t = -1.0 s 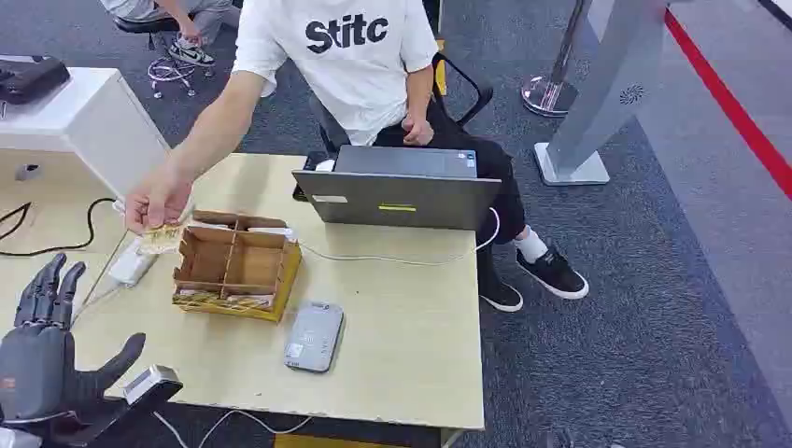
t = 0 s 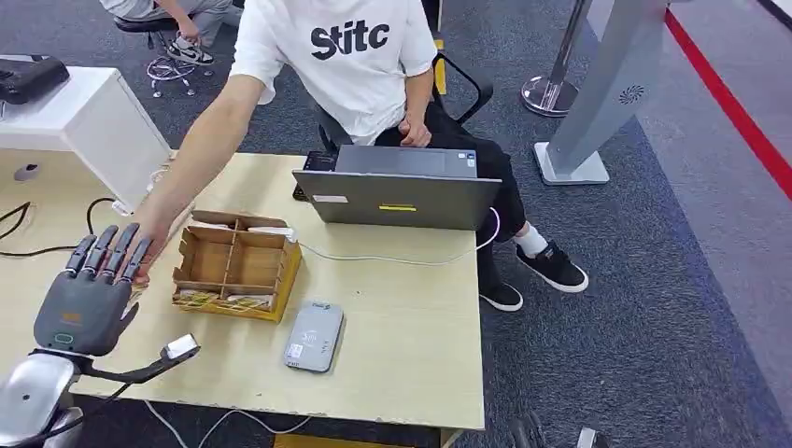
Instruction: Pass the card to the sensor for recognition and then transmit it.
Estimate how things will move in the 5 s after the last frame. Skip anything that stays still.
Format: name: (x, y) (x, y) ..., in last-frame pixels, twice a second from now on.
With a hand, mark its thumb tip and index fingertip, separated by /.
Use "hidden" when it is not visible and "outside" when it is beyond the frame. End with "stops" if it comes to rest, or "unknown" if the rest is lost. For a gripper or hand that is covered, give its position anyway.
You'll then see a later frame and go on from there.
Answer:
yellow printed card: (131, 280) (135, 280) (195, 300) (256, 321) (297, 339) (306, 349) (298, 333) (260, 278) (256, 240) (252, 201) (252, 181)
left robot hand: (136, 306)/(148, 240) (132, 292)/(137, 271) (191, 310)/(199, 291) (250, 327)/(260, 310) (292, 343)/(303, 328) (304, 353)/(314, 338) (293, 338)/(301, 323) (253, 296)/(258, 274) (244, 299)/(246, 259) (235, 302)/(235, 245) (231, 307)/(230, 236)
human hand on the left: (139, 271)/(125, 266) (119, 262)/(100, 259) (156, 243)/(138, 246) (193, 223)/(176, 233) (216, 212)/(198, 225) (216, 214)/(195, 226) (208, 210)/(188, 225) (202, 177)/(186, 201) (219, 177)/(210, 199) (235, 178)/(234, 196) (249, 187)/(260, 184)

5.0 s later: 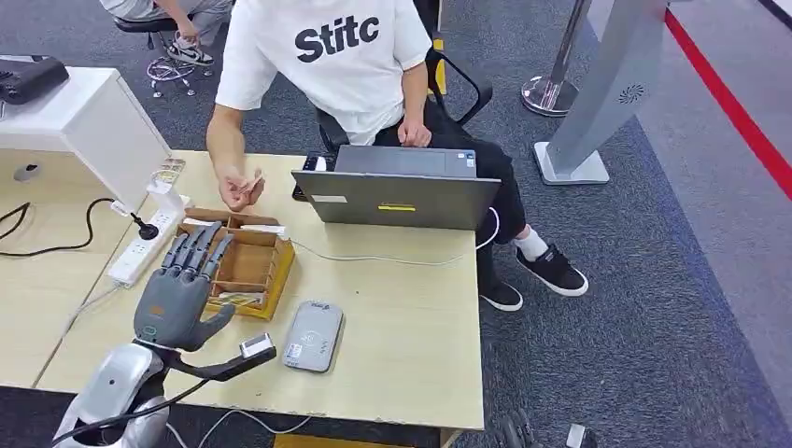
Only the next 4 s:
yellow printed card: (252, 181) (257, 187) (269, 203) stops
yellow printed card: (239, 299) (239, 299) (239, 299) (239, 299) (232, 274) (224, 249) (230, 218) (244, 184) (257, 150)
left robot hand: (231, 307)/(230, 236) (241, 324)/(251, 256) (229, 330)/(245, 265) (224, 325)/(243, 261) (220, 294)/(230, 249) (216, 263)/(217, 237) (211, 249)/(198, 221) (205, 248)/(177, 201) (199, 246)/(155, 182)
human hand on the left: (249, 187)/(260, 184) (251, 186)/(260, 194) (257, 199)/(264, 212) (231, 207)/(194, 220) (230, 207)/(195, 219) (229, 207)/(195, 218) (233, 195)/(210, 206) (240, 176)/(234, 185) (246, 157)/(259, 165)

